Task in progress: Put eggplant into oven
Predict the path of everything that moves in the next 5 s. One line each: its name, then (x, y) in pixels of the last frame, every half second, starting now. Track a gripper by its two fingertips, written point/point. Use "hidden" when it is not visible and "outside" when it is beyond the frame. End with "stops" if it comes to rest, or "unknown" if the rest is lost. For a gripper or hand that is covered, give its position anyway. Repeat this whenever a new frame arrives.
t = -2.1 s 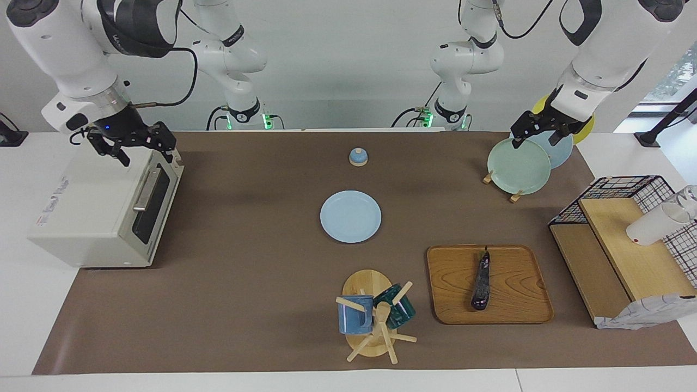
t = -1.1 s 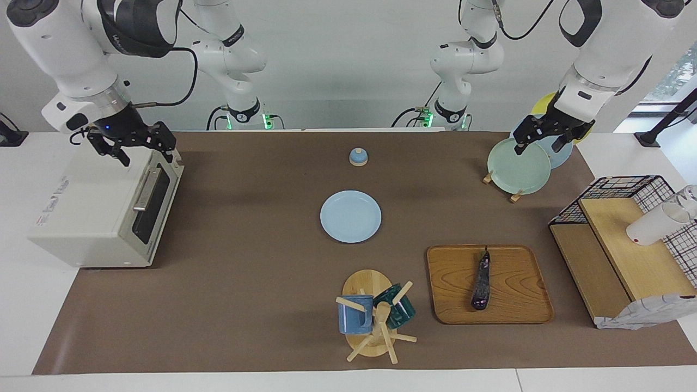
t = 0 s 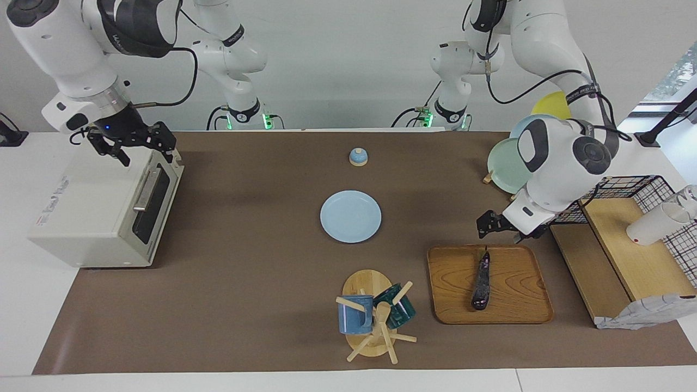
dark purple eggplant: (481, 281) (481, 281) (481, 281) (479, 278) (461, 253) (397, 209) (354, 204) (351, 209) stops
oven door with glass window: (154, 204) (154, 204) (154, 204) (154, 204) (154, 204) (154, 204) (155, 204) (165, 207) (179, 213) (187, 218) (190, 220)
robot's left gripper: (482, 238)/(514, 242) (470, 270)/(501, 275) (466, 276)/(497, 283) (474, 280)/(485, 282) (456, 246)/(466, 247) (387, 205)/(396, 206) (347, 202)/(355, 204) (343, 205)/(359, 207) (401, 199)/(432, 200) (480, 191)/(513, 192) (488, 155)/(522, 155)
robot's right gripper: (128, 164)/(168, 161) (128, 164)/(168, 161) (131, 165)/(164, 164) (151, 172)/(152, 172) (146, 177)/(146, 177) (148, 181)/(148, 181) (156, 184)/(156, 184) (188, 195)/(188, 195) (212, 210)/(212, 210) (221, 221)/(221, 221) (255, 224)/(255, 224)

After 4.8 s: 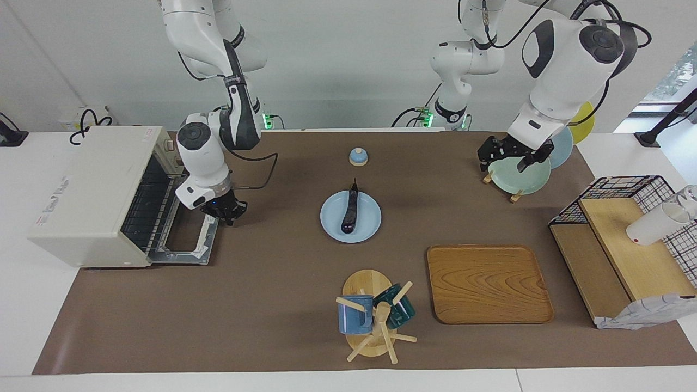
dark purple eggplant: (351, 210) (351, 210) (351, 210) (351, 210) (351, 210) (345, 209) (300, 210) (208, 207) (170, 209) (147, 207) (142, 205)
light blue plate: (351, 216) (351, 216) (351, 216) (351, 216) (351, 216) (346, 215) (301, 216) (214, 208) (178, 207) (157, 206) (155, 205)
robot's left gripper: (485, 168)/(519, 168) (489, 151)/(523, 151) (492, 144)/(527, 144) (492, 148)/(527, 147) (496, 148)/(530, 148) stops
robot's right gripper: (230, 224)/(231, 224) (313, 206)/(315, 206) (380, 219)/(392, 218) (375, 221)/(386, 220) (378, 216)/(387, 214) (378, 214)/(379, 214) (347, 214)/(348, 214) (239, 196)/(240, 196) (211, 198)/(212, 198) (183, 197)/(184, 197) (184, 200)/(188, 199)

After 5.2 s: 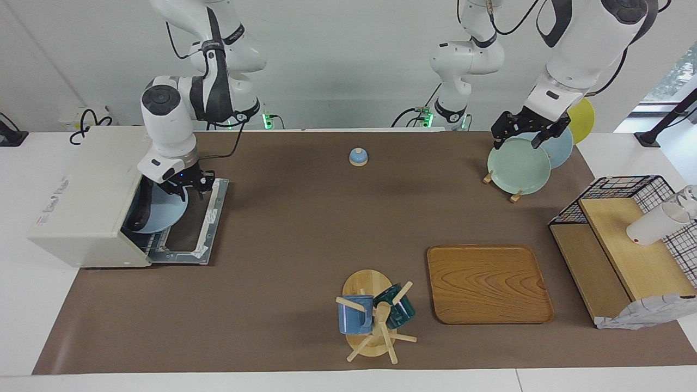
light blue plate: (155, 205) (155, 205) (155, 205) (155, 205) (154, 204) (146, 203) (128, 203) stops
oven door with glass window: (190, 220) (190, 220) (190, 220) (190, 220) (188, 219) (180, 214) (158, 205) stops
robot's right gripper: (184, 200)/(199, 198) (210, 206)/(218, 205) (246, 217)/(247, 217) (230, 220)/(231, 220) (221, 220)/(222, 220) (211, 214)/(211, 214) (157, 193)/(158, 193) (142, 172)/(148, 172) (147, 163)/(168, 160) (145, 165)/(183, 157) (139, 161)/(177, 155)

